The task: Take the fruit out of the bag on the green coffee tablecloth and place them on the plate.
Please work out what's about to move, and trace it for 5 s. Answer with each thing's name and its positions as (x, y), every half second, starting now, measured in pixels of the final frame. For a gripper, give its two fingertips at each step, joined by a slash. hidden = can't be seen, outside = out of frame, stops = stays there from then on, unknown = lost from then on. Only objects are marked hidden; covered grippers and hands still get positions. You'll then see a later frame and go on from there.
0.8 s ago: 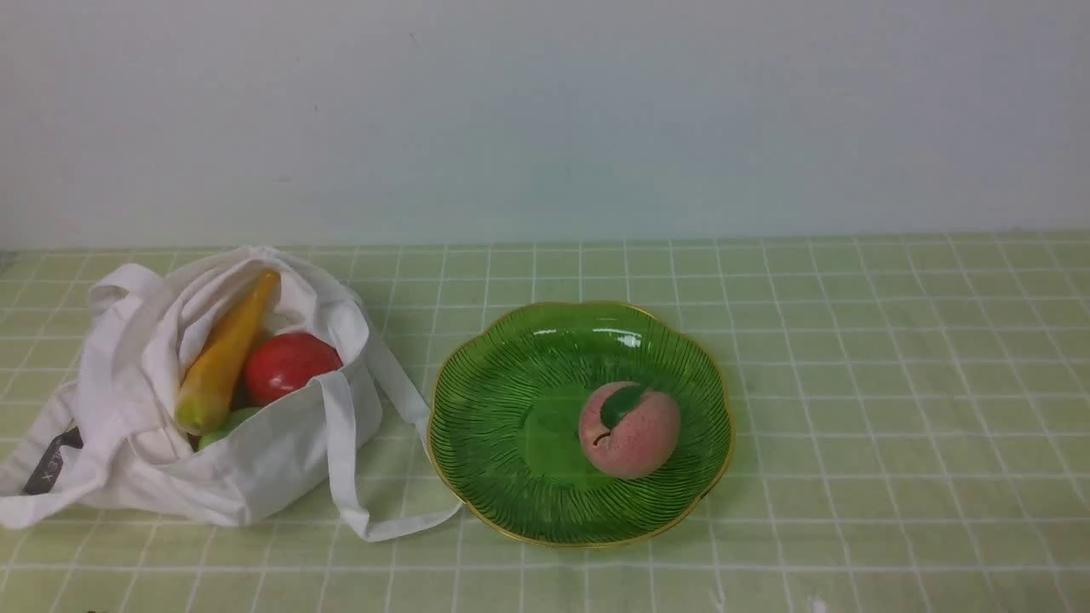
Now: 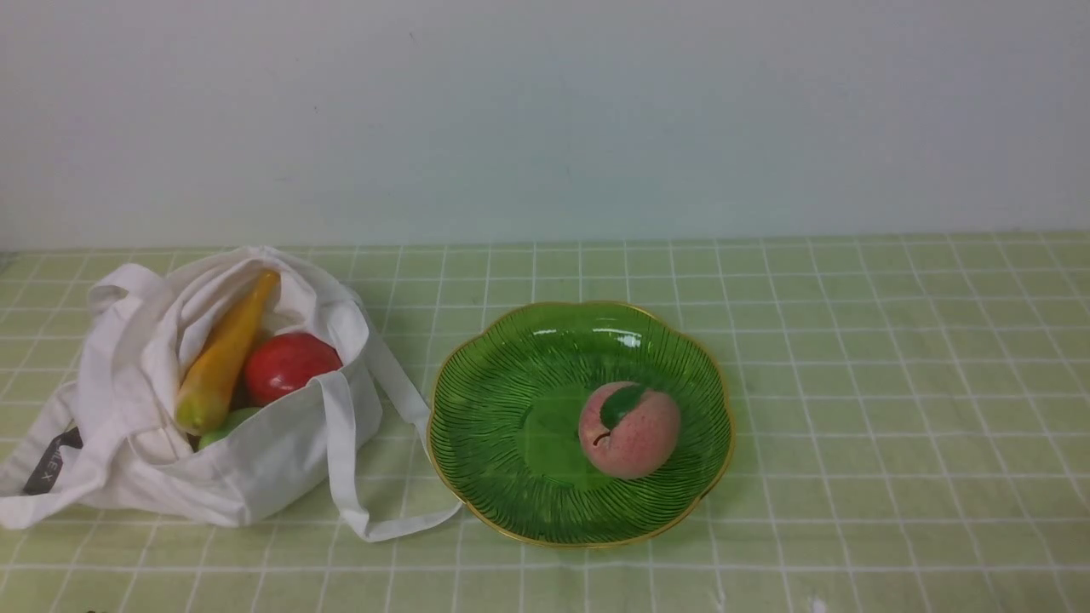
yellow banana: (223, 354) (223, 354) (223, 354) (223, 354) (223, 354) (232, 353) (234, 340) (264, 326) (382, 344) (530, 364) (535, 405)
robot's left gripper: outside (61, 554)/(61, 554) (14, 371)/(14, 371) (122, 373)/(122, 373) (180, 384)/(196, 382) (157, 418)/(244, 404) (175, 387)/(225, 377) (116, 386)/(170, 375) (337, 389)/(385, 388) (465, 402)/(505, 397) (407, 377)/(458, 383)

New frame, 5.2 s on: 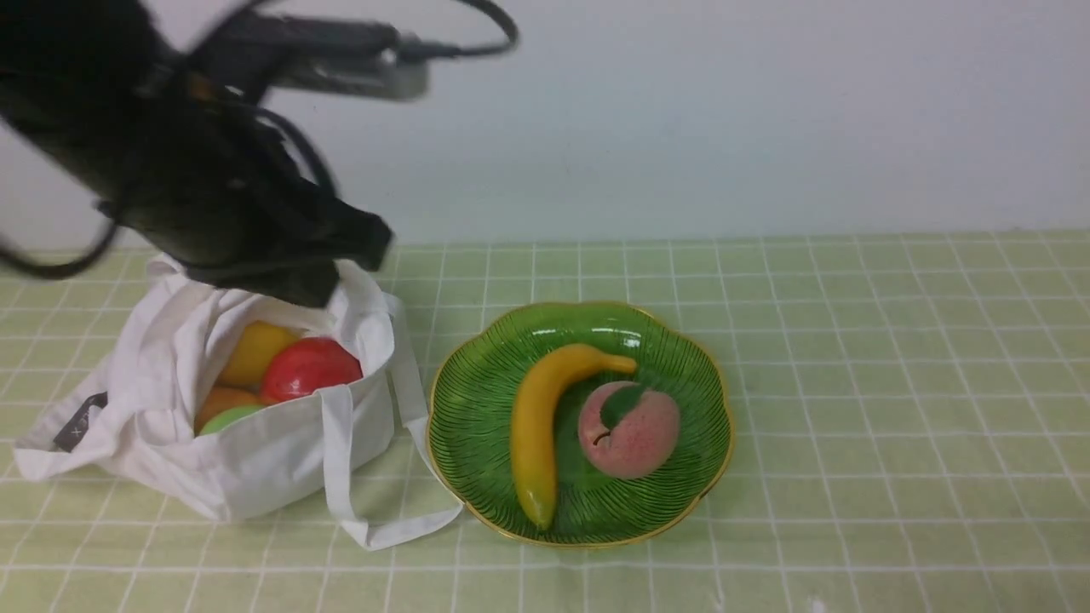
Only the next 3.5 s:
robot's left gripper: (313, 284)/(319, 285) outside outside outside outside outside stops

